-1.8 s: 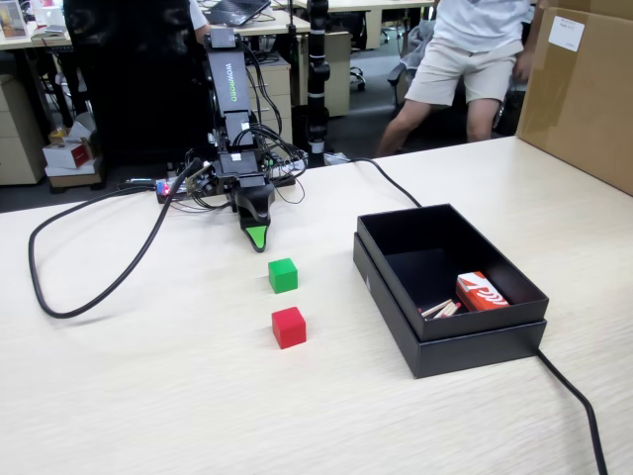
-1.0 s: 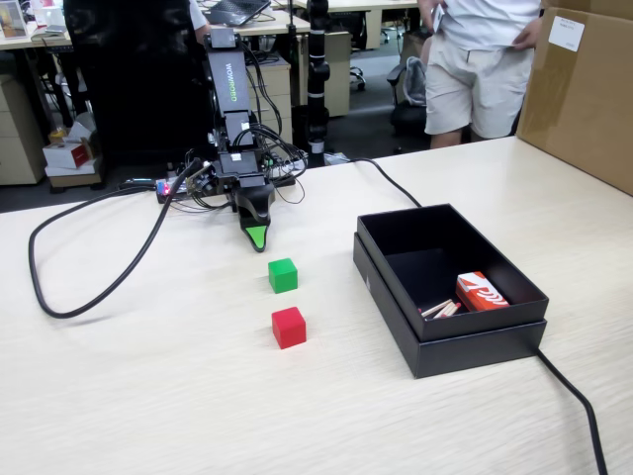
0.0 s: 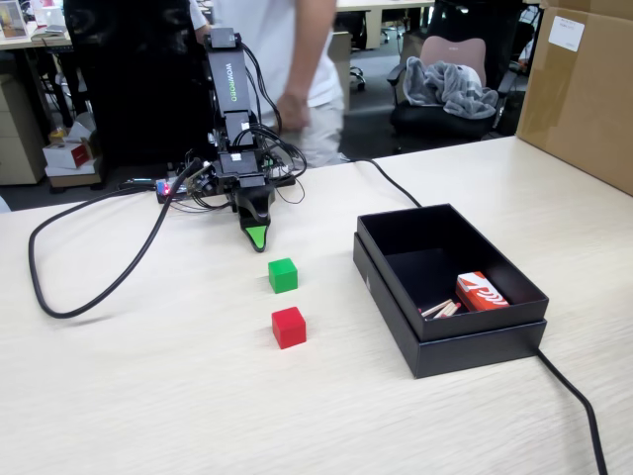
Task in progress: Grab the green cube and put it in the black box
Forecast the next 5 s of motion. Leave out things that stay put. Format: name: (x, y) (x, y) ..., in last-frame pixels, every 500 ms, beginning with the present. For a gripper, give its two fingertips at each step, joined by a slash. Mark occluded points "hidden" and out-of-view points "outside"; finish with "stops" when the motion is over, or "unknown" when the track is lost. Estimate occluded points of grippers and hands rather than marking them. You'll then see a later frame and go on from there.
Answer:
green cube: (283, 275) (283, 275) (283, 275) (283, 275) (283, 275) (283, 275) (283, 275) (283, 275) (283, 275) (293, 258) (319, 216)
black robot gripper: (260, 250)/(260, 246) (262, 249)/(265, 233) (264, 247)/(270, 223) (267, 231)/(272, 229) (272, 235)/(282, 241) (272, 246)/(285, 262) (274, 257)/(289, 278) (275, 266)/(286, 286) (276, 276)/(283, 295) (287, 266)/(293, 281) (312, 229)/(322, 235)

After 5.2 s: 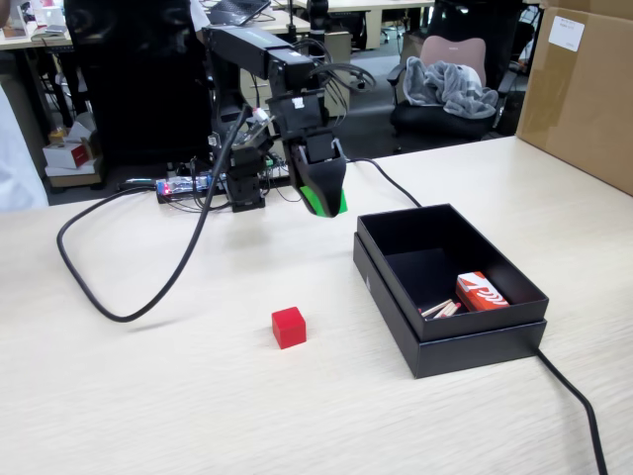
green cube: (329, 199) (416, 186) (416, 251) (411, 261) stops
black robot gripper: (322, 215)/(333, 217) (404, 205)/(423, 201) (409, 265)/(427, 262) (397, 255)/(430, 253) (361, 195)/(389, 166) (283, 202)/(290, 177) (257, 238)/(260, 215) (261, 249)/(264, 221) stops

